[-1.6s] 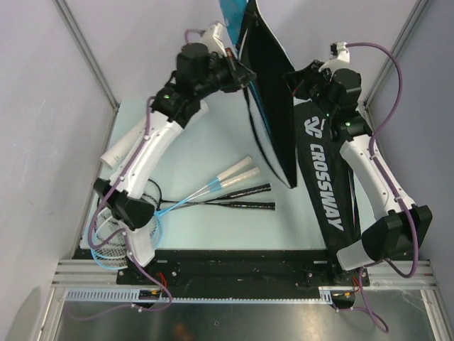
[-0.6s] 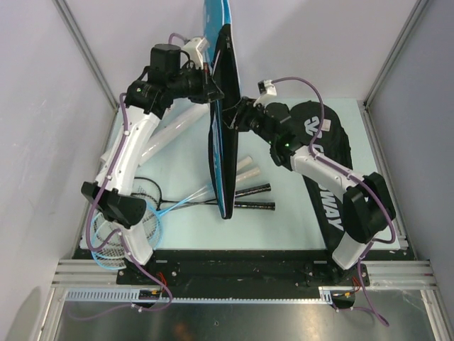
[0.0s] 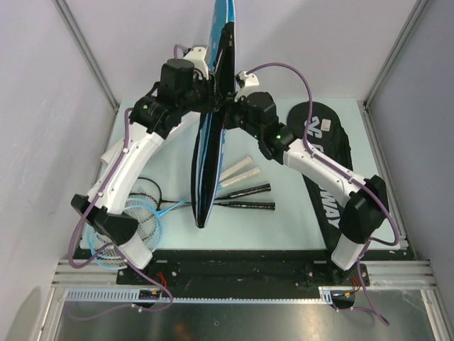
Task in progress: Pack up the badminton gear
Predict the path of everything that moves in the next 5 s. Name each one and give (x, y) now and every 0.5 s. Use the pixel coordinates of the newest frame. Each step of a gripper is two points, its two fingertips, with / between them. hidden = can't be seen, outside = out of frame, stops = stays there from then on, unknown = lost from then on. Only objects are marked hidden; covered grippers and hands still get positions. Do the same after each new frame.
blue racket bag: (215, 99) (182, 111) (149, 122) (118, 128) (99, 133) (103, 136) (107, 136) (132, 109) (150, 87) (143, 83) (159, 100)
blue badminton racket: (169, 211) (169, 211) (169, 211) (169, 211) (169, 210) (170, 205) (180, 185) (237, 123) (247, 119) (226, 143) (221, 151)
robot's left gripper: (210, 97)/(222, 99) (195, 106)/(195, 106) (141, 127)/(141, 127) (104, 138)/(105, 137) (100, 144)/(100, 144) (99, 146)/(99, 146) (102, 145)/(103, 145) (131, 114)/(131, 113) (144, 88)/(144, 88) (141, 84)/(142, 84) (153, 97)/(153, 97)
robot's right gripper: (215, 110)/(215, 110) (208, 117)/(222, 110) (231, 152)/(243, 134) (214, 190)/(214, 176) (202, 190)/(200, 181) (200, 191)/(198, 185) (205, 170)/(205, 170) (276, 141)/(276, 141) (259, 154)/(259, 154) (244, 180)/(244, 180) (238, 181)/(238, 181)

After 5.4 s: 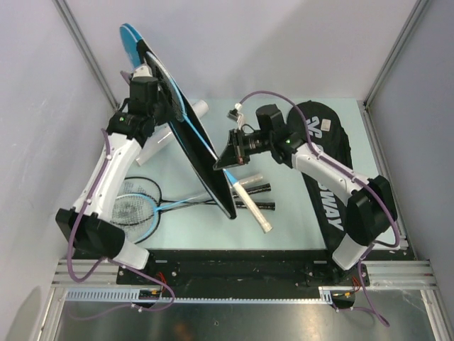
blue racket bag: (179, 119) (196, 115) (214, 110) (203, 109) (192, 108) (132, 91) (78, 103) (78, 105) (79, 106) (103, 91) (178, 105)
blue badminton racket: (206, 143) (214, 132) (221, 121) (208, 121) (194, 122) (149, 115) (99, 123) (99, 126) (100, 126) (119, 111) (177, 116)
blue badminton racket: (174, 205) (174, 205) (174, 205) (174, 205) (174, 205) (174, 205) (174, 204) (172, 202) (179, 186) (246, 116) (253, 109)
robot's left gripper: (171, 110)/(172, 110) (204, 121)/(205, 121) (207, 110)/(207, 110) (218, 113)/(218, 113) (203, 109)/(204, 108) (137, 102)/(138, 102) (95, 119)/(96, 119) (95, 121)/(96, 121) (93, 123)/(94, 123) (109, 102)/(109, 102) (164, 101)/(164, 101)
robot's right gripper: (215, 167)/(215, 167) (217, 148)/(217, 148) (224, 138)/(224, 138) (222, 145)/(227, 143) (265, 120)/(278, 109) (243, 176)/(252, 161) (213, 199)/(213, 186) (206, 194)/(205, 182) (201, 185)/(201, 185) (269, 130)/(269, 130) (270, 140)/(270, 140)

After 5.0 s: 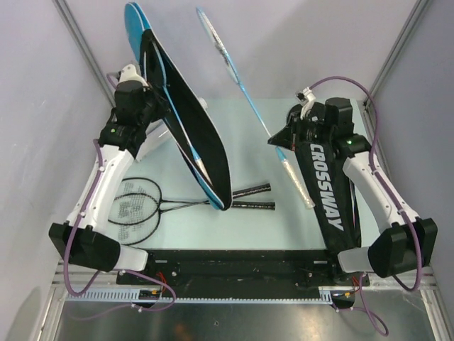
blue racket bag: (179, 105) (173, 104) (169, 103) (172, 106) (206, 112) (251, 132) (269, 145) (277, 158) (279, 166) (277, 166) (276, 167)
blue badminton racket: (177, 116) (174, 116) (173, 116) (176, 119) (205, 124) (249, 139) (269, 149) (274, 162) (274, 170) stops
blue badminton racket: (254, 107) (240, 123) (225, 143) (220, 147) (228, 142) (256, 143) (272, 150) (276, 162) (275, 170) (273, 171) (271, 172)
robot's left gripper: (164, 101)/(165, 101) (166, 102)/(166, 102) (161, 99)/(162, 98) (163, 101)/(163, 101) (190, 100)/(191, 100) (247, 122)/(247, 122) (258, 136)/(258, 136) (266, 146)/(266, 146) (265, 151)/(265, 151) (253, 144)/(266, 132) (234, 99)/(243, 82)
robot's right gripper: (269, 141)/(269, 141) (256, 167)/(256, 167) (253, 180)/(253, 180) (240, 179)/(240, 179) (234, 166)/(234, 166) (262, 146)/(262, 146) (276, 159)/(276, 159) (269, 156)/(283, 154) (263, 128)/(281, 123) (267, 128)/(267, 128) (264, 130)/(264, 130)

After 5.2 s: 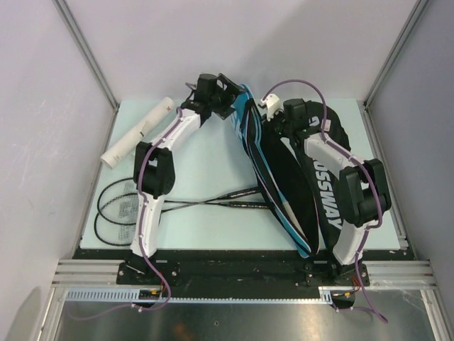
robot's left gripper: (235, 109)/(245, 91) (238, 99)/(246, 86) (238, 93)/(238, 92) stops
robot's right gripper: (263, 131)/(263, 131) (262, 131)/(262, 131) (255, 120)/(274, 119) (246, 110)/(248, 112) (243, 110)/(245, 112) (240, 106)/(242, 107) (241, 107)/(243, 108) (243, 109)/(244, 110) (244, 109)/(245, 110) (242, 107)/(243, 108) (242, 107)/(242, 107)

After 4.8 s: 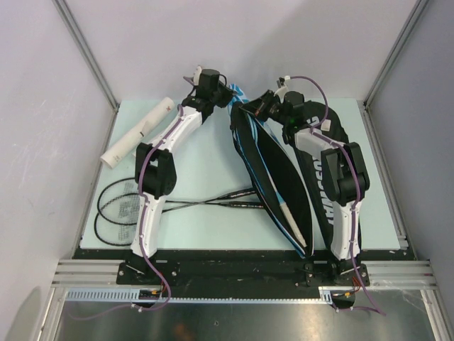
blue racket bag: (271, 169) (266, 162) (260, 155) (262, 163) (261, 167) (256, 167) (252, 168) (252, 170) (244, 163) (233, 150) (221, 138)
robot's left gripper: (235, 94)/(236, 94) (231, 94)/(231, 94) (211, 89)/(211, 89) (205, 93)/(212, 80) (218, 124)/(238, 120) (243, 169)/(266, 170) (244, 198)/(258, 182) (266, 197)/(273, 177) (265, 166)/(265, 166) (243, 129)/(243, 129) (243, 134)/(243, 134)
robot's right gripper: (241, 106)/(241, 106) (250, 120)/(250, 120) (281, 177)/(281, 177) (294, 199)/(294, 199) (291, 197)/(291, 197) (290, 197)/(290, 197) (291, 199)/(291, 199) (291, 201)/(291, 201) (299, 201)/(299, 201) (318, 198)/(320, 198) (284, 169)/(295, 170)

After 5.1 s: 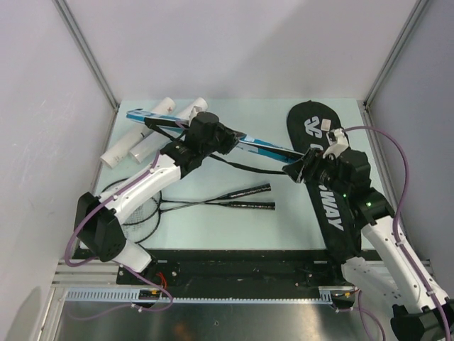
blue racket bag: (220, 138) (215, 140) (211, 139) (209, 136) (206, 134) (158, 110) (194, 107) (227, 116) (249, 126) (271, 135) (304, 146)
black Crossway racket bag: (326, 178) (326, 178) (326, 178) (326, 178) (326, 178) (326, 178) (326, 178) (325, 177) (325, 176) (325, 175) (362, 164)
robot's left gripper: (243, 135)/(243, 135) (242, 137)/(242, 137) (242, 136)/(242, 136) (229, 127)/(229, 127) (225, 129)/(225, 129) (206, 119)/(206, 119) (227, 110)/(227, 110) (264, 119)/(264, 119) (283, 133)/(283, 133) (284, 140)/(284, 140) (307, 150)/(307, 150)
robot's right gripper: (283, 167)/(295, 169) (280, 157)/(287, 158) (285, 151)/(285, 151) (299, 157)/(299, 157) (301, 169)/(301, 169) (320, 181)/(321, 182) (318, 165)/(337, 178) (344, 142)/(364, 153) (338, 142)/(356, 148) (338, 143)/(338, 143) (372, 127)/(372, 127)

